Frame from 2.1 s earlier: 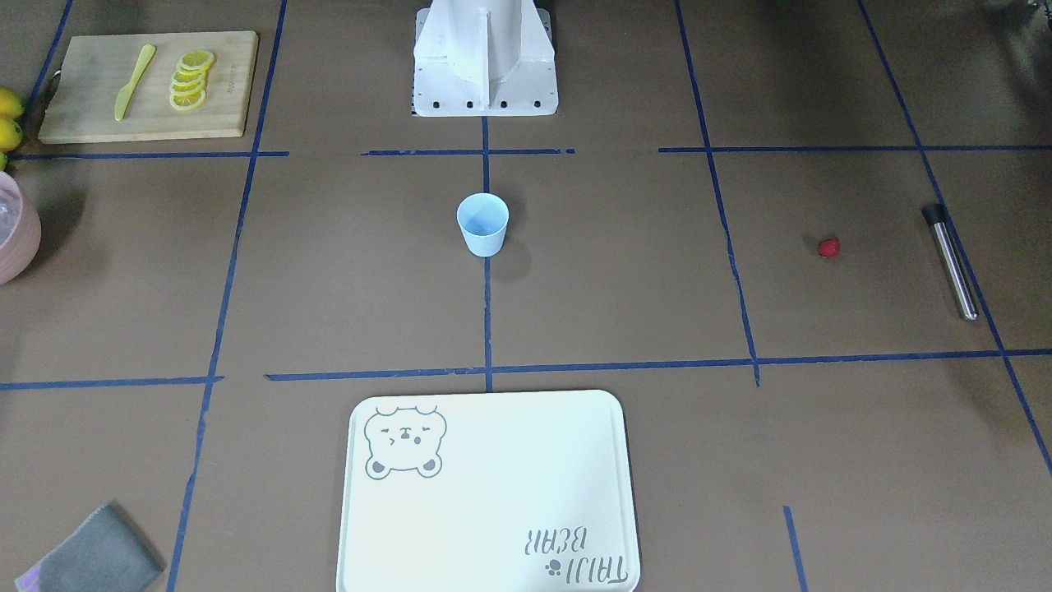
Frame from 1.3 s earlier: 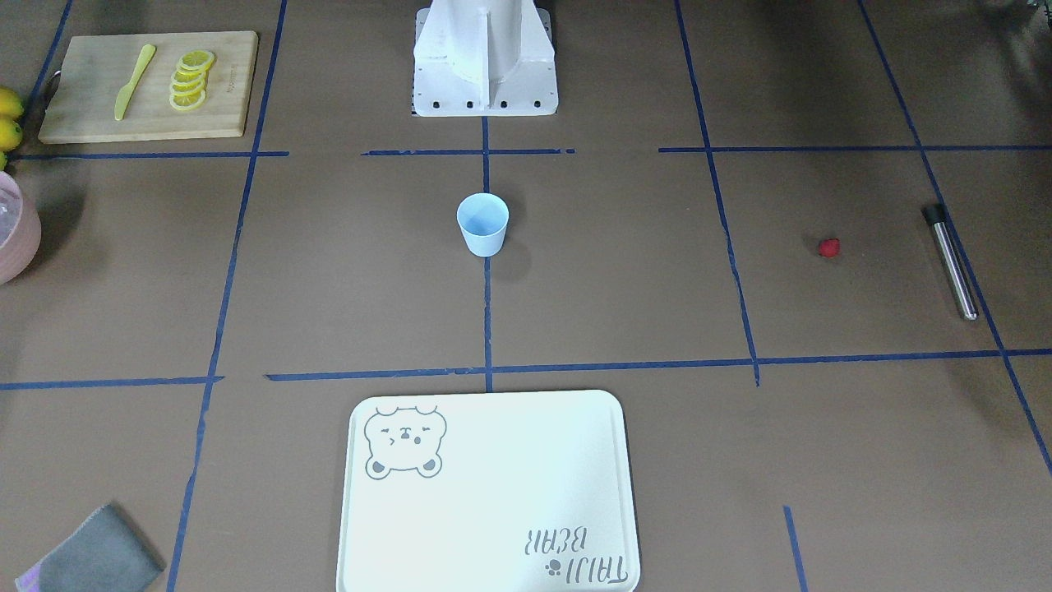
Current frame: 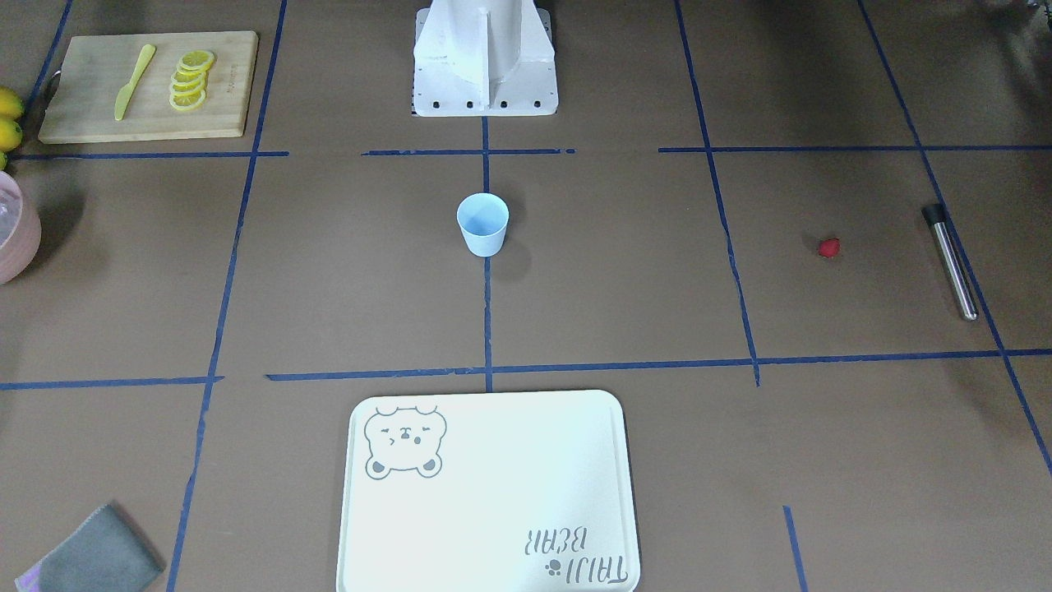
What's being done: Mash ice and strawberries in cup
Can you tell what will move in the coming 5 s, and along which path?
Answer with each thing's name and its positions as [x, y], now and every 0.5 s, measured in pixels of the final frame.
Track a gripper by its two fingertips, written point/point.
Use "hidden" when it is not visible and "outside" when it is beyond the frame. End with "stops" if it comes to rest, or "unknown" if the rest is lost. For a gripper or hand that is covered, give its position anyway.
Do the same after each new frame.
clear ice cube: hidden hidden hidden hidden [78, 264] [260, 244] [419, 198] [442, 200] [464, 203] [485, 206] hidden
robot's right gripper: outside outside outside outside [115, 258]/[97, 262] [330, 241]/[313, 242] [437, 193]/[421, 193] [480, 188]/[464, 188] [484, 201]/[469, 200] [497, 213]/[482, 213] [498, 210]/[482, 210]

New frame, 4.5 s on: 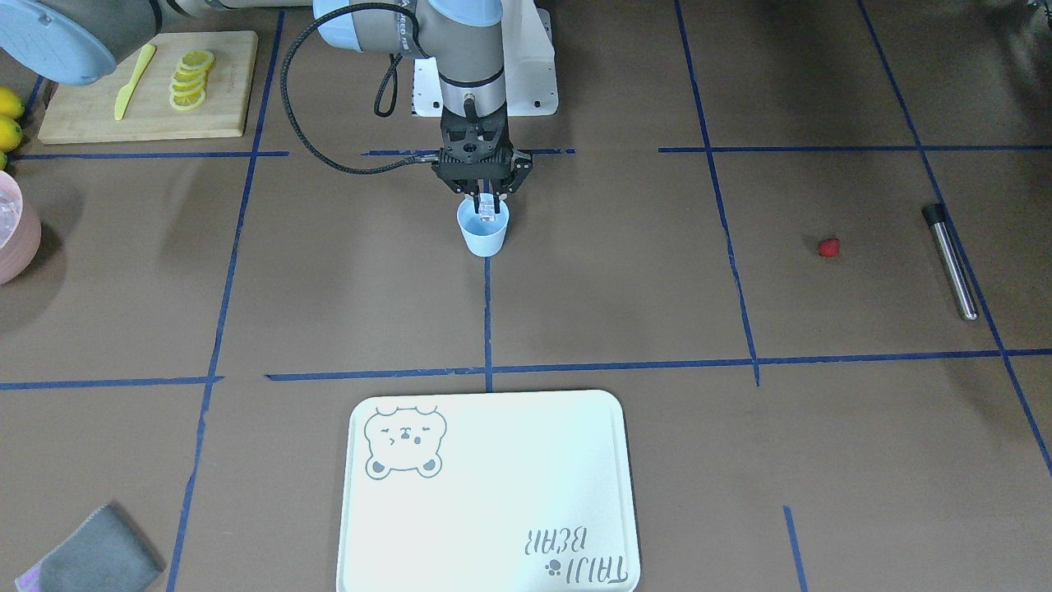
robot's right gripper: [497, 213]/[481, 213] [498, 210]/[482, 210] [499, 206]/[473, 206] [505, 197]/[445, 198] [407, 200]/[335, 201] [200, 217]/[116, 226] [31, 221]/outside outside outside outside outside

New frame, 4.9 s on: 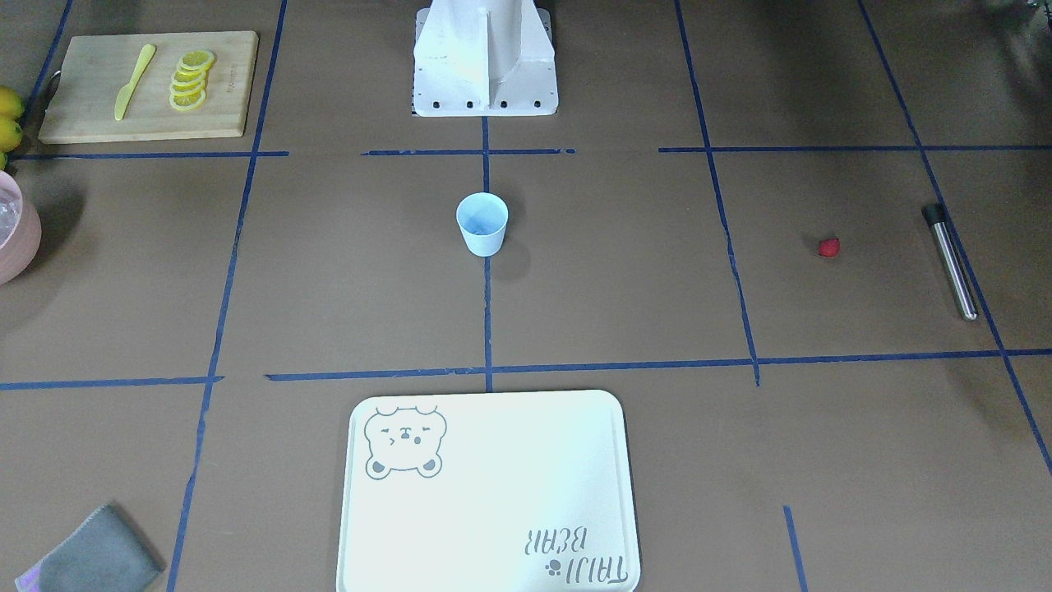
robot's right gripper: outside outside outside outside outside outside outside outside outside [163, 285]/[144, 287] [395, 238]/[379, 238]

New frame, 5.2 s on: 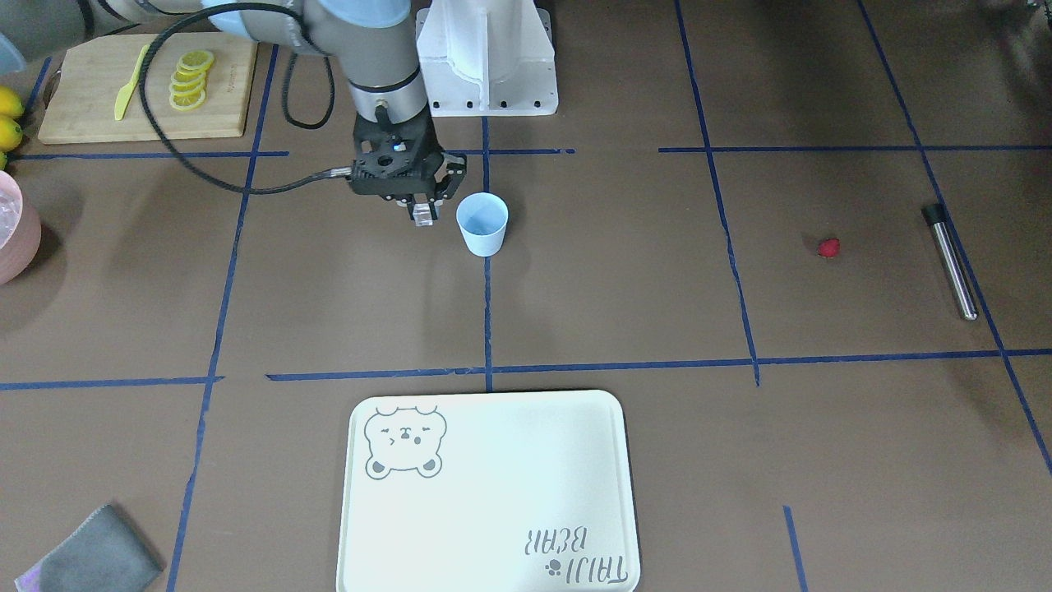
clear ice cube: [424, 215] [449, 210] [474, 204] hidden hidden hidden hidden hidden hidden hidden hidden
robot's right gripper: [431, 220]/[415, 220] [480, 210]/[465, 211] [491, 207]/[475, 208] [492, 206]/[474, 207] [507, 203]/[458, 204] [488, 194]/[425, 197] [364, 198]/[296, 200] [188, 210]/[114, 213] [43, 208]/outside [15, 214]/outside [4, 213]/outside

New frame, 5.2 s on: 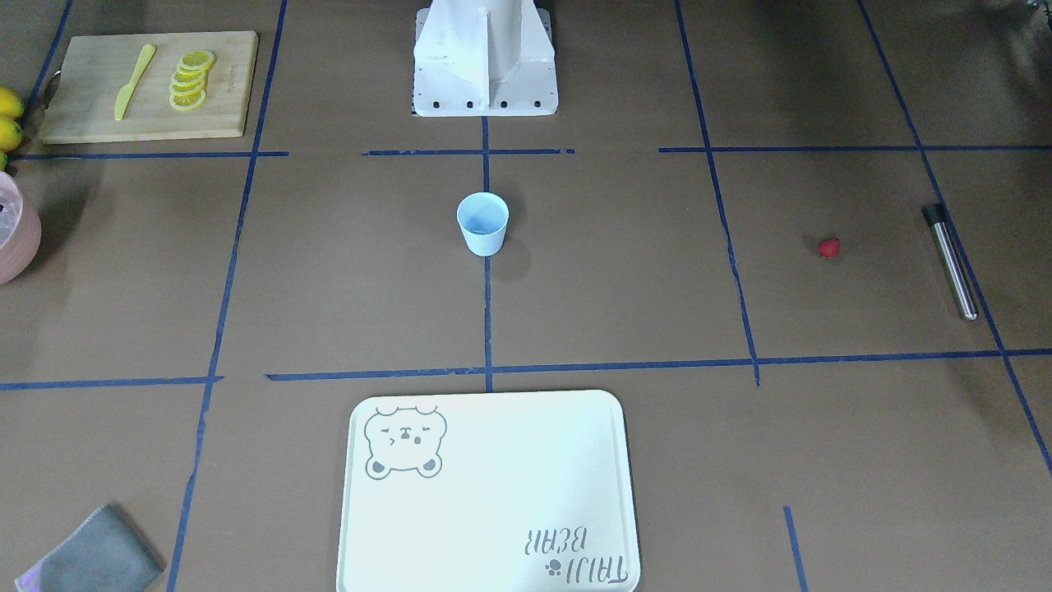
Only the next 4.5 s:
robot's right gripper: [2, 214]/outside outside outside outside outside outside outside outside outside [203, 248]/[186, 251]

